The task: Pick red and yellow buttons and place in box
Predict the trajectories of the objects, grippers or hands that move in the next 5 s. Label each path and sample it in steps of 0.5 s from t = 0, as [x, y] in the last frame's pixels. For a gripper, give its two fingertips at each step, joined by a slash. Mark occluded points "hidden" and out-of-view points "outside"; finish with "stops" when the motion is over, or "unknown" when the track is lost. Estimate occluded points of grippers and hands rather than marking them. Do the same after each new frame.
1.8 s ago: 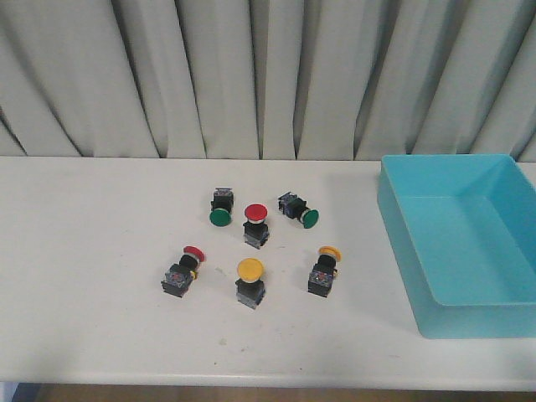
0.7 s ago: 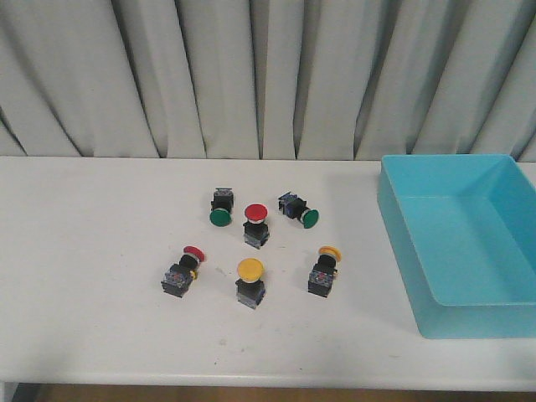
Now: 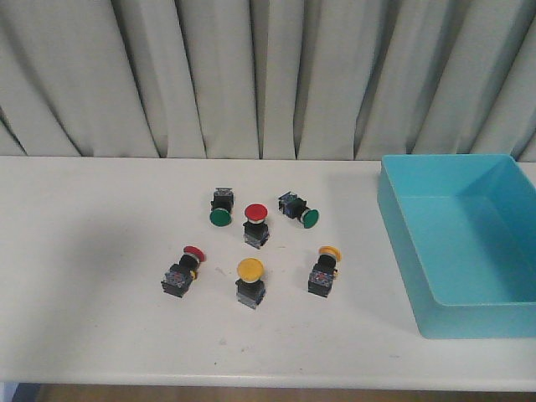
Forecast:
red push button: [256, 226] [256, 226] [256, 226] [256, 226] [256, 226] [256, 226] [256, 226] [264, 202] [315, 184] [348, 173] [355, 171]
robot's left gripper: outside [23, 116]/[23, 116] [19, 72]/[64, 79] [157, 78]/[197, 86] [253, 163]/[283, 176] [248, 202]/[277, 214] [248, 222]/[270, 231] [260, 199]/[277, 204] [300, 146]/[319, 148] [356, 167]/[377, 169] [354, 167]/[375, 170]
robot's right gripper: outside outside [496, 104]/outside [485, 143]/outside [461, 169]/[516, 167] [461, 169]/[515, 168] [461, 169]/[514, 168] [432, 184]/[483, 177] [340, 221]/[378, 194] [329, 207]/[368, 177] [341, 196]/[358, 183]

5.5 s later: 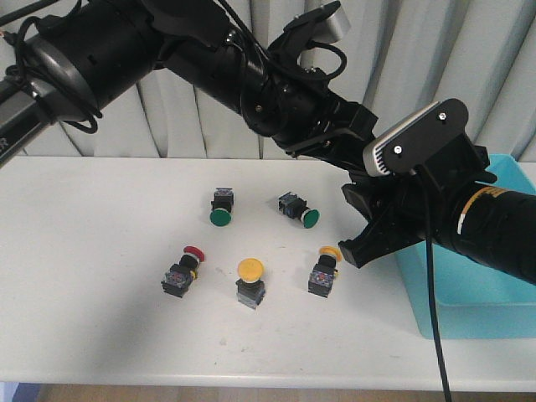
red push button: [362, 169] [404, 152] [459, 140] [485, 173] [442, 210] [420, 238] stops
robot's left gripper: [356, 163]/[378, 166] [336, 152]/[376, 161] [242, 83]/[268, 102] [162, 80]/[162, 80] [167, 125]/[167, 125] [167, 122]/[170, 124] [175, 98]/[213, 121] [225, 185]/[261, 204] [235, 231]/[269, 249] [237, 257]/[269, 273] [243, 270]/[261, 279]
robot's right gripper: [348, 192]/[366, 179] [351, 190]/[369, 176] [451, 161]/[473, 156] [466, 203]/[485, 203] [421, 241]/[437, 242] [412, 237]/[444, 237] [475, 110]/[523, 107] outside [486, 174]/outside [483, 175]/outside [474, 181]/[529, 171]

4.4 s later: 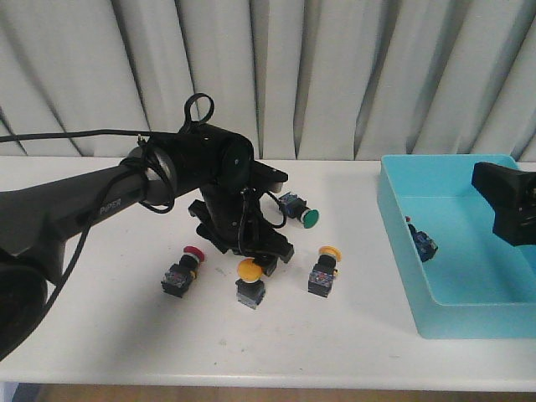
yellow push button: [250, 283] [247, 282] [271, 252] [315, 203] [333, 205] [348, 198] [363, 191] [470, 159] [478, 194] [465, 223] [456, 241]
robot's left gripper: [236, 253]/[268, 269] [243, 270]/[261, 279] [259, 211]/[278, 220] [308, 182]/[327, 190] [332, 193]/[351, 199] [333, 192]/[353, 198] [323, 191]/[353, 202] [261, 147]/[279, 158] [235, 131]/[235, 131] stops
robot's right gripper: [483, 175]/outside [481, 178]/outside [368, 231]/[407, 204] [323, 238]/[356, 207] [324, 233]/[354, 206] [329, 228]/[346, 212] [344, 220]/[361, 206] [459, 180]/[481, 177] [463, 214]/[481, 216] [450, 242]/[467, 243] [448, 222]/[475, 224]

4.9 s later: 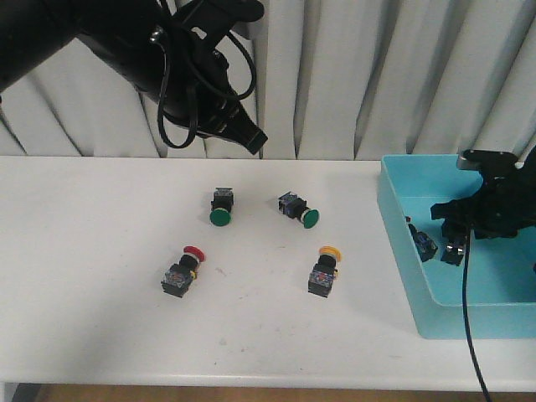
robot's left gripper: [234, 133]/[234, 133] [235, 130]/[235, 130] [235, 130]/[235, 130] [235, 130]/[235, 130] [233, 135]/[233, 135] [233, 135]/[233, 135] [121, 111]/[121, 111] outside outside outside outside
robot's right gripper: [446, 233]/[471, 235] [480, 120]/[510, 120] outside outside outside stops

